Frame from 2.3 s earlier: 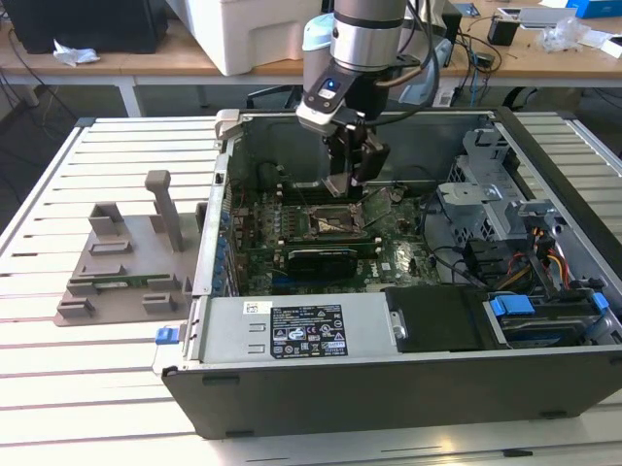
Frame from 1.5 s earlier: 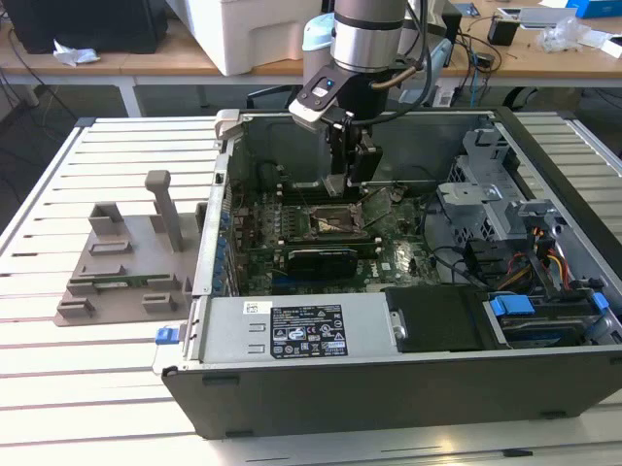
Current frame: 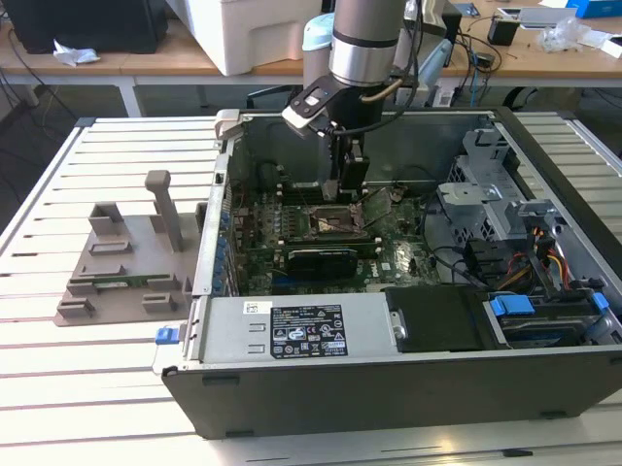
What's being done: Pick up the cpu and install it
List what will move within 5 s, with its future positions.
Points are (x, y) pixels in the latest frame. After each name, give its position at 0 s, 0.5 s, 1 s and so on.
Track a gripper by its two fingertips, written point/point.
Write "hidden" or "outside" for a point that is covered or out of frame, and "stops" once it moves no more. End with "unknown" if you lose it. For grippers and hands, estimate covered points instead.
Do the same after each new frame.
square silver CPU: (337, 191) (337, 196) (336, 202) (335, 207) (334, 212) (333, 215) stops
gripper: (342, 200)/(337, 182) (340, 208)/(336, 190) (340, 213)/(335, 194) (339, 219)/(334, 200) (337, 223)/(333, 205) (337, 226)/(332, 208) (337, 228)/(332, 210) stops

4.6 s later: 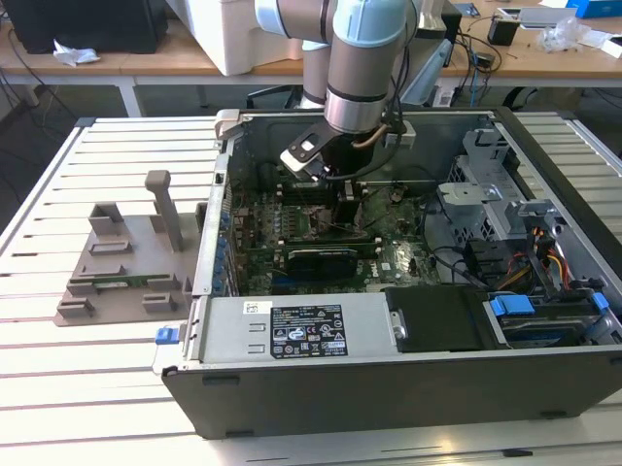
gripper: (335, 231)/(332, 213) (336, 232)/(332, 211) (336, 230)/(332, 209) (336, 224)/(332, 204) (335, 221)/(332, 211) (331, 218)/(331, 218) (331, 220)/(331, 220) (334, 221)/(334, 221) (336, 212)/(336, 212) (336, 205)/(336, 205) (337, 195)/(337, 195)

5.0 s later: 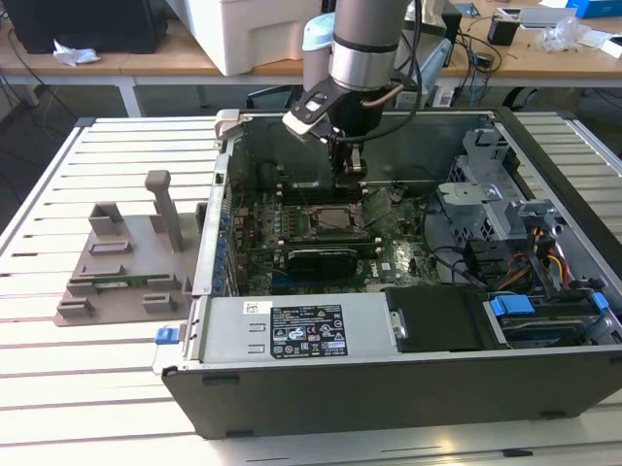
gripper: (337, 195)/(337, 195) (338, 185)/(338, 185) (339, 176)/(339, 176) (340, 170)/(340, 170) (340, 170)/(340, 170) (340, 170)/(340, 170) (348, 170)/(348, 170) (354, 170)/(354, 170) (366, 169)/(366, 169) (380, 169)/(379, 168) (387, 168)/(387, 168)

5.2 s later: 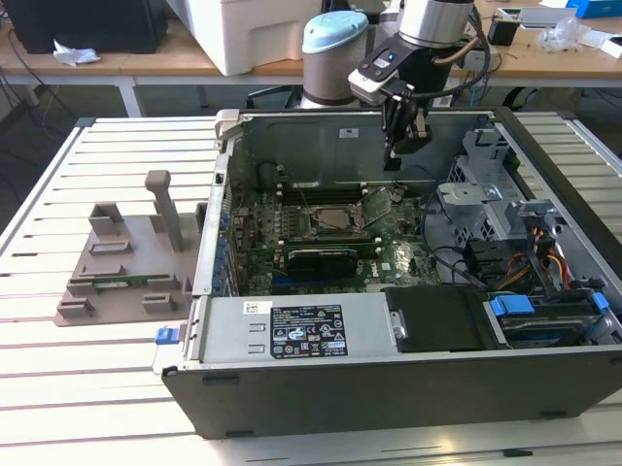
gripper: (391, 168)/(391, 168) (403, 167)/(403, 167) (412, 167)/(411, 167) (419, 167)/(419, 167) (423, 169)/(422, 169) (424, 172)/(424, 172) (426, 175)/(426, 175) (430, 177)/(430, 176) (433, 178)/(432, 177) stops

